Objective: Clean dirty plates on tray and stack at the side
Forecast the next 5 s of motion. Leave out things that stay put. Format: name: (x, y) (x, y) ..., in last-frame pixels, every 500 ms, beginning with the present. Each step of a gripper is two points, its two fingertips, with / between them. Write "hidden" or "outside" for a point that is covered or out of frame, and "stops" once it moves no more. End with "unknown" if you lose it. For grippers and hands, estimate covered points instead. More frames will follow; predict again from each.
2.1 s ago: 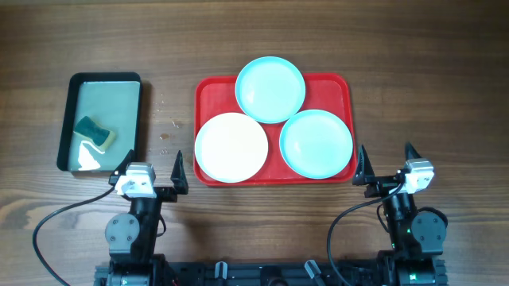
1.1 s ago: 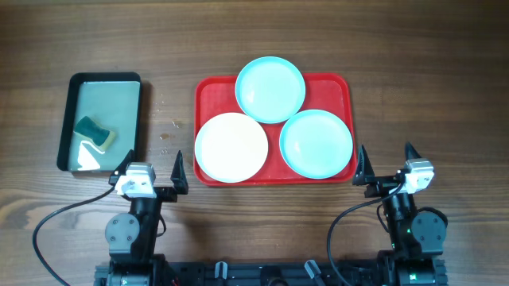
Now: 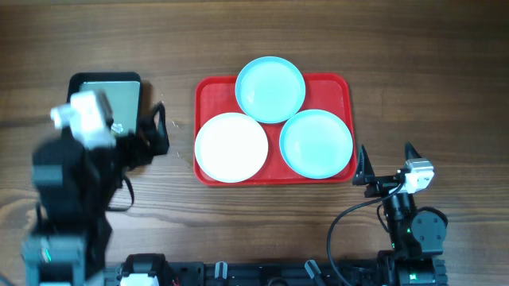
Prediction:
green and yellow sponge: hidden (95, 133) (96, 134) (98, 135) (99, 136) (100, 139) (99, 139) (98, 134) (92, 108) (87, 93) (81, 82)
robot's left gripper: (115, 112)/(161, 103) (59, 110)/(92, 76) (63, 135)/(86, 101) (83, 144)/(100, 116) (92, 143)/(104, 122) (105, 143)/(108, 138) (92, 147)/(106, 123) (96, 133)/(96, 133) (59, 75)/(59, 75) (72, 83)/(72, 83) (99, 109)/(99, 109)

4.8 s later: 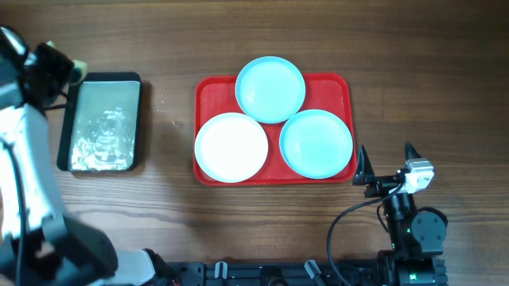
green and yellow sponge: (65, 62) (95, 101) (108, 107) (132, 72) (244, 140) (241, 148) (239, 146) stops
robot's left gripper: (67, 65)/(67, 65) (73, 70)/(73, 70) (94, 95)/(94, 95) (153, 73)/(154, 73) (251, 139)/(251, 139) (238, 144)/(244, 142) (190, 121)/(216, 109) (182, 124)/(217, 106) stops
robot's right gripper: (362, 147)/(404, 143) (362, 147)/(404, 143) (362, 147)/(404, 143) (362, 146)/(404, 143) (362, 146)/(405, 143) (362, 146)/(404, 143) (351, 147)/(386, 130) (310, 99)/(337, 91) (294, 102)/(305, 100) (261, 125)/(274, 122) (262, 132)/(271, 130)

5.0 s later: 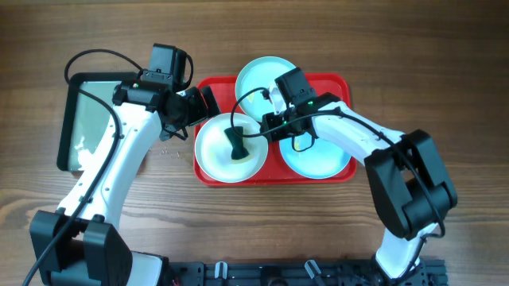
green and yellow sponge: (237, 144) (240, 144) (242, 145) (229, 146) (218, 147) hidden hidden hidden hidden (127, 148) (129, 149)
white plate: (231, 147) (235, 147) (235, 147) (234, 147) (234, 147) (234, 147) (234, 147) (235, 147) (231, 116) (229, 89) (240, 97)
robot's left gripper: (181, 125)/(216, 107) (192, 130)/(223, 114) (234, 139)/(245, 134) (241, 143)/(241, 143) (212, 143)/(212, 142) (234, 132)/(234, 132) (215, 144)/(215, 144) (185, 126)/(185, 126) (124, 136)/(124, 136) (115, 139)/(115, 139) (116, 140)/(116, 139)
robot's right gripper: (262, 132)/(271, 130) (266, 137)/(267, 137) (265, 136)/(266, 135) (265, 136)/(266, 135) (265, 136)/(265, 136) (265, 136)/(265, 135) (265, 135)/(265, 135) (266, 135)/(266, 135) (258, 98)/(258, 98) (231, 71)/(231, 71) (240, 79)/(240, 79)

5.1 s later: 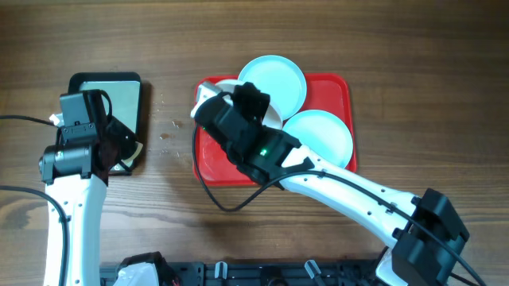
green and yellow sponge: (130, 150) (130, 151) (130, 151) (130, 151) (130, 151) (130, 151) (131, 152) (135, 150) (161, 140) (202, 128) (229, 126)
white plate: (246, 107) (270, 70) (377, 46) (384, 72) (387, 83) stops
mint green plate: (271, 88) (271, 88) (271, 88) (271, 88) (271, 88) (271, 88) (268, 88) (261, 89) (250, 101) (239, 119) (239, 119)
robot's left gripper: (117, 140)/(117, 140) (118, 141)/(118, 141) (117, 142)/(117, 141) (117, 142)/(117, 142) (117, 142)/(117, 142) (118, 142)/(118, 142) (118, 142)/(118, 142) (125, 141)/(125, 141) (157, 128)/(157, 128) (210, 116)/(210, 116) (236, 121)/(236, 121)
robot's right gripper: (248, 83)/(248, 82) (295, 56)/(295, 56) (410, 69)/(410, 69) (405, 100)/(406, 102) (360, 54)/(383, 68) (299, 80)/(318, 86) (291, 83)/(305, 85) (289, 86)/(295, 86) (278, 98)/(278, 98) (270, 111)/(270, 111) (270, 111)/(270, 111)

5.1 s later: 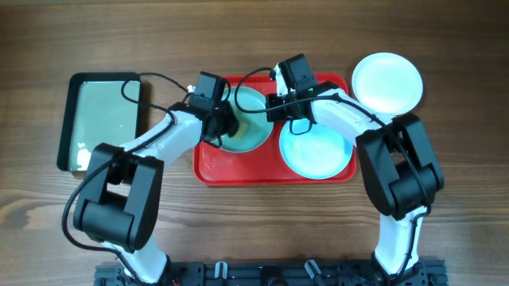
green and yellow sponge: (235, 126) (207, 121) (235, 125) hidden hidden hidden (122, 144) stops
mint green plate: (239, 119) (236, 119) (237, 120) (236, 120) (229, 98) (238, 97) (287, 82) (368, 69) (389, 83) stops
robot's left gripper: (230, 123)/(230, 123) (200, 111)/(200, 111) (230, 118)/(230, 118) (179, 113)/(179, 113) (111, 133)/(111, 133) stops
robot's right gripper: (270, 111)/(270, 111) (268, 112)/(268, 112) (268, 112)/(268, 112) (269, 111)/(269, 111) (253, 72)/(253, 72) (217, 57)/(217, 57) (308, 56)/(308, 55) (428, 87)/(428, 87) (414, 87)/(427, 103) (349, 84)/(373, 92) (322, 125)/(351, 120)

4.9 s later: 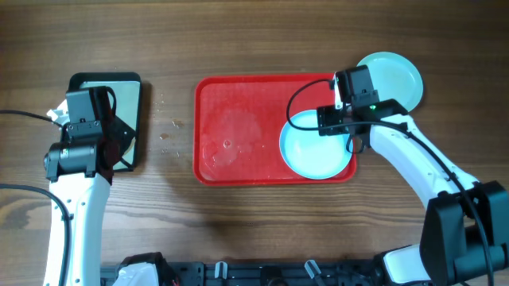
green and yellow sponge: (122, 144) (125, 144) (125, 144) (125, 144) (125, 144) (125, 144) (138, 141) (193, 124) (231, 117) (246, 117) (253, 119)
light blue plate: (316, 144) (316, 144) (318, 137) (319, 137) (318, 137) (308, 137) (297, 134) (268, 126) (257, 121) (255, 125) (253, 131)
robot's left gripper: (110, 135)/(110, 135) (111, 135)/(112, 135) (111, 135)/(112, 135) (111, 135)/(112, 135) (112, 135)/(112, 135) (112, 135)/(112, 135) (115, 133)/(115, 133) (176, 117)/(176, 117) (230, 110)/(230, 110) (243, 119)/(243, 119) (254, 118)/(254, 118)
robot's right gripper: (322, 120)/(352, 116) (324, 137)/(348, 134) (329, 139)/(354, 135) (332, 133)/(358, 130) (335, 140)/(357, 138) (328, 137)/(346, 136) (324, 130)/(324, 130) (301, 116)/(302, 116) (290, 122)/(290, 122) (290, 121)/(290, 121) (287, 128)/(287, 128)

